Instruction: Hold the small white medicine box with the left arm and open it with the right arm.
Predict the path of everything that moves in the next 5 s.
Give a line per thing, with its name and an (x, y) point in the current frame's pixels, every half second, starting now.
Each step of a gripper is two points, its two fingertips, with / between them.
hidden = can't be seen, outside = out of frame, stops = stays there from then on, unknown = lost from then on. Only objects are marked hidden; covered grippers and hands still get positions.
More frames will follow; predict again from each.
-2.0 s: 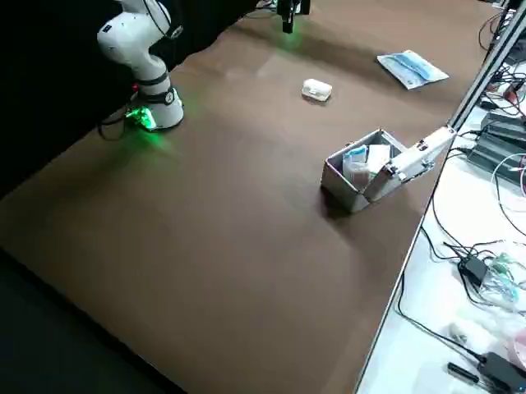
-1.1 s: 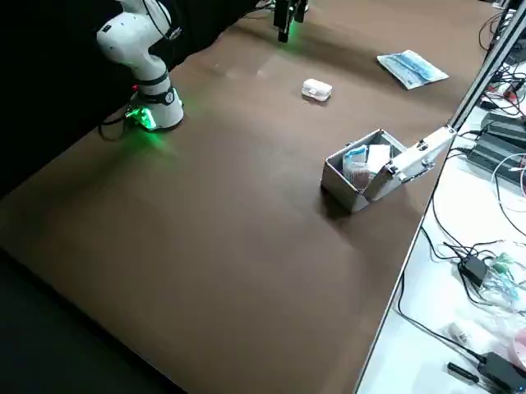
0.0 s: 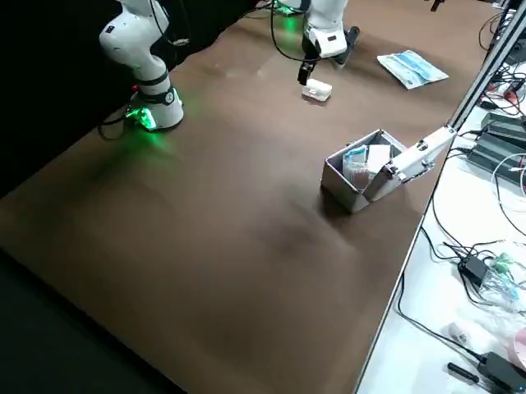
left gripper: (302, 84)/(316, 61) (303, 88)/(317, 66) (305, 93)/(318, 71) (307, 96)/(319, 75) (309, 97)/(320, 77) (310, 97)/(320, 79) (312, 98)/(320, 81) stops
right gripper: (422, 0)/(432, 11) (413, 6)/(424, 20) (403, 13)/(416, 30) (391, 21)/(405, 40) (371, 34)/(386, 51) (352, 47)/(366, 62) (337, 59)/(352, 72) (329, 70)/(344, 83) (323, 78)/(337, 92) (321, 80)/(334, 93) (319, 82)/(332, 94)

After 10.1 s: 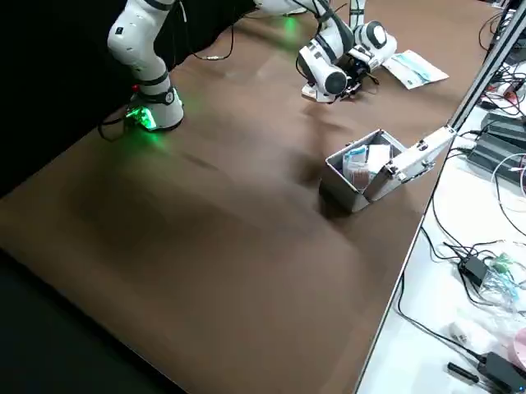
left gripper: (316, 92)/(322, 81) (316, 90)/(322, 81) (316, 88)/(321, 81) (316, 87)/(320, 81) (316, 85)/(320, 79) (318, 85)/(324, 75) (325, 84)/(333, 69) (331, 80)/(341, 62) (337, 76)/(349, 55) (330, 65)/(344, 43) (314, 51)/(331, 28)
right gripper: (324, 85)/(339, 99) (347, 63)/(363, 77) (370, 41)/(386, 54) (389, 23)/(406, 35) (401, 10)/(420, 20) (412, 2)/(431, 10) (418, 0)/(436, 6) outside outside outside outside

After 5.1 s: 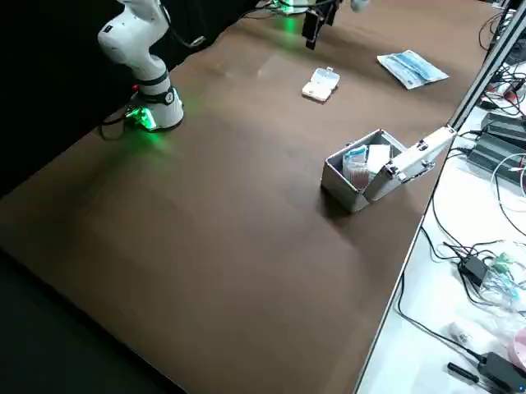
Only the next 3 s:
left gripper: (310, 48)/(328, 24) (305, 40)/(322, 18) (301, 32)/(316, 12) stops

